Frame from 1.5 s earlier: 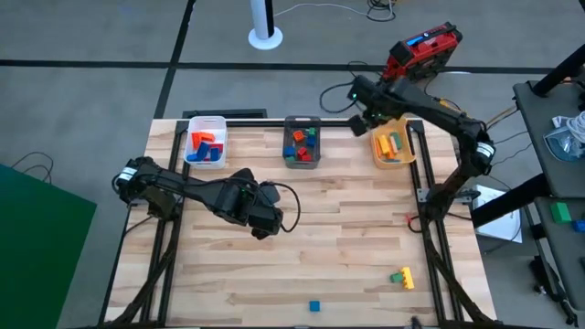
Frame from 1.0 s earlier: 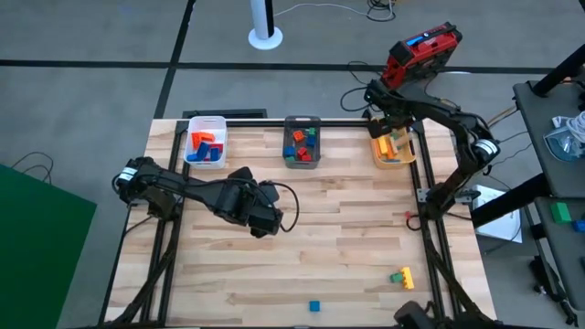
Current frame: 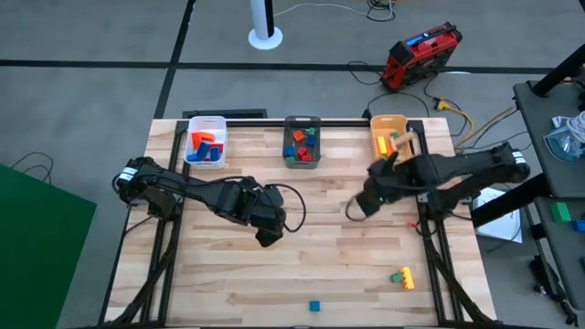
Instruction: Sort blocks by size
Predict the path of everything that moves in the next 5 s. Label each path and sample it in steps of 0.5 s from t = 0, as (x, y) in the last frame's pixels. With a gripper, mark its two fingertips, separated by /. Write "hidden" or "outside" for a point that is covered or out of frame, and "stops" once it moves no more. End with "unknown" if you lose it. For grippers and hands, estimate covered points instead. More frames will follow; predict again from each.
long yellow toy brick: (408, 278) (408, 278) (408, 278) (408, 278) hidden hidden (390, 259) (360, 248) (344, 248) (329, 247) (329, 242)
small green toy brick: (396, 278) (396, 278) (396, 278) (396, 278) (394, 278) (377, 288) (316, 319) stops
left gripper: (266, 225)/(271, 214) (267, 226)/(272, 215) (268, 227)/(274, 216) (270, 228)/(275, 218) (270, 228)/(275, 218) (275, 231)/(280, 219) (295, 238)/(298, 222) (318, 248)/(315, 229) (322, 249)/(319, 227) (325, 252)/(324, 229) (332, 251)/(331, 233)
right gripper: (392, 180)/(397, 153) (399, 216)/(400, 189) (405, 251)/(403, 226) (411, 287)/(406, 263) (410, 284)/(404, 268) (406, 279)/(402, 269) (393, 265)/(392, 255) (359, 258)/(366, 245) (343, 257)/(350, 244) (329, 255)/(335, 242) (329, 250)/(335, 237)

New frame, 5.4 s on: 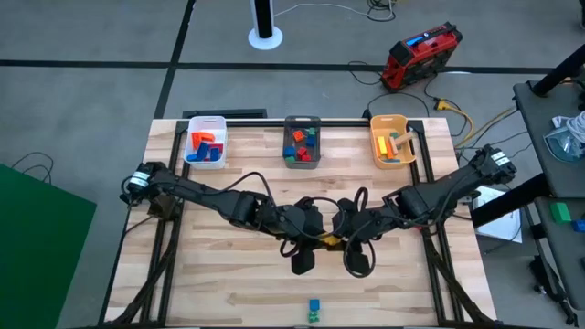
long yellow toy brick: (330, 239) hidden hidden hidden hidden (218, 136) hidden hidden (218, 136) stops
left gripper: (329, 244)/(329, 236) (303, 213)/(303, 205) (267, 168)/(269, 160) (226, 129)/(229, 122) (215, 132)/(209, 124) (219, 133)/(203, 126) (224, 149)/(226, 133) (237, 196)/(240, 182) (246, 235)/(251, 221) (240, 241)/(249, 226) (240, 242)/(249, 228)
right gripper: (327, 249)/(335, 232) (344, 210)/(353, 184) (355, 177)/(366, 147) (357, 159)/(368, 131) (358, 151)/(370, 124) (358, 149)/(370, 122) (358, 164)/(368, 138) (365, 199)/(373, 171) (365, 232)/(371, 204) (342, 263)/(347, 236) (326, 292)/(328, 268)

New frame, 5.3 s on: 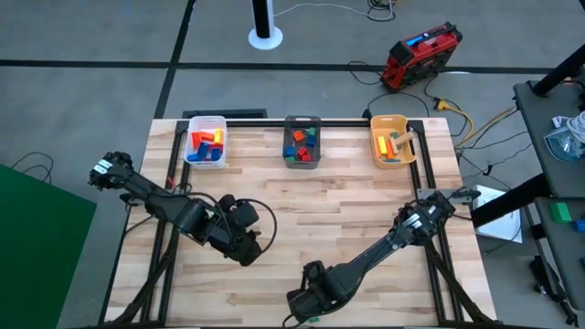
left gripper: (239, 243)/(249, 229) (239, 243)/(249, 229) (239, 243)/(249, 229) (239, 243)/(249, 229) (241, 243)/(249, 230) (244, 244)/(251, 232) (247, 245)/(253, 234) (266, 240)/(267, 237) (268, 238)/(269, 236) (266, 239)/(267, 235) (262, 245)/(261, 236)
right gripper: (316, 309)/(317, 288) (315, 309)/(316, 293) (314, 310)/(314, 299) (314, 310)/(314, 299) (321, 283)/(321, 273) (336, 215)/(336, 206) (352, 148)/(351, 139) (324, 133)/(321, 124) (313, 145)/(309, 131) (327, 160)/(323, 144) (346, 232)/(347, 213)

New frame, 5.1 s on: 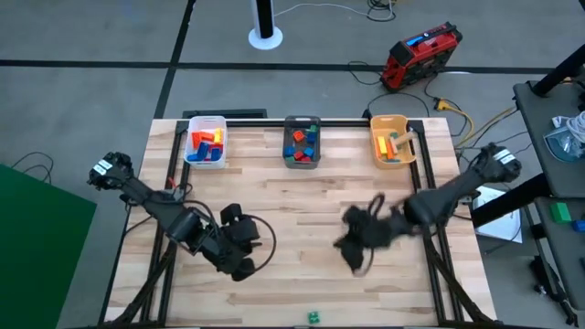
small green toy brick: (314, 317) (314, 317) (314, 317) (314, 317) (314, 317) (314, 317) (314, 315) (312, 309) (308, 302) (300, 281) (295, 269)
right gripper: (349, 247)/(352, 227) (330, 312)/(331, 291) (320, 318)/(322, 300) (316, 320)/(318, 305) (314, 320)/(317, 307) (315, 320)/(316, 311) (315, 319)/(316, 309) (313, 314)/(314, 305) (310, 307)/(310, 298) (301, 285)/(302, 276) (296, 273)/(297, 264)

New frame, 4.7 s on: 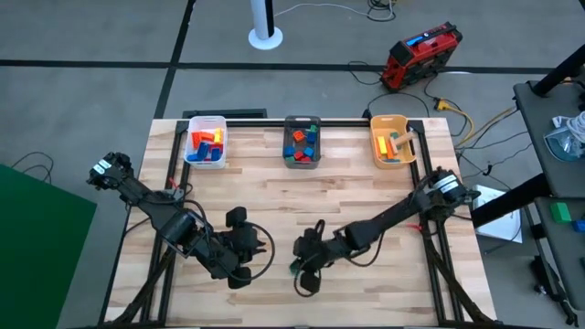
small green toy brick: (295, 268) (295, 269) (295, 270) (295, 270) hidden hidden (301, 140) stops
left gripper: (266, 250)/(265, 243) (263, 243)/(262, 235) (263, 240)/(262, 233) (263, 239)/(262, 231) (264, 237)/(263, 229) (267, 228)/(265, 220) (269, 218)/(266, 212) (271, 210)/(268, 203) (277, 206)/(275, 199) (288, 198)/(285, 192) (301, 167)/(299, 160)
right gripper: (296, 272)/(297, 263) (296, 274)/(297, 265) (296, 274)/(296, 265) (297, 274)/(295, 265) (293, 250)/(292, 241) (304, 155)/(304, 146) (302, 148)/(301, 137) (300, 145)/(297, 131) (301, 163)/(296, 148) (305, 184)/(301, 169) (315, 169)/(313, 153)

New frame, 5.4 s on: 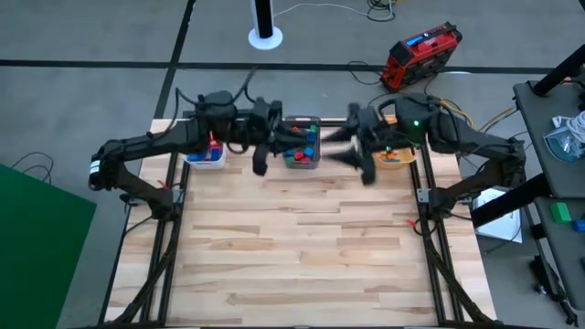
left gripper: (311, 143)/(310, 135) (285, 104)/(285, 97) (282, 111)/(282, 104) (282, 112)/(282, 105) stops
right gripper: (323, 156)/(322, 140) (385, 125)/(390, 109) (391, 126)/(408, 116) (392, 129)/(408, 123) (393, 131)/(408, 130) (394, 134)/(409, 137) (395, 135)/(409, 139) (395, 135)/(408, 141) (394, 134)/(407, 139) (393, 129)/(407, 135) (392, 124)/(408, 131)

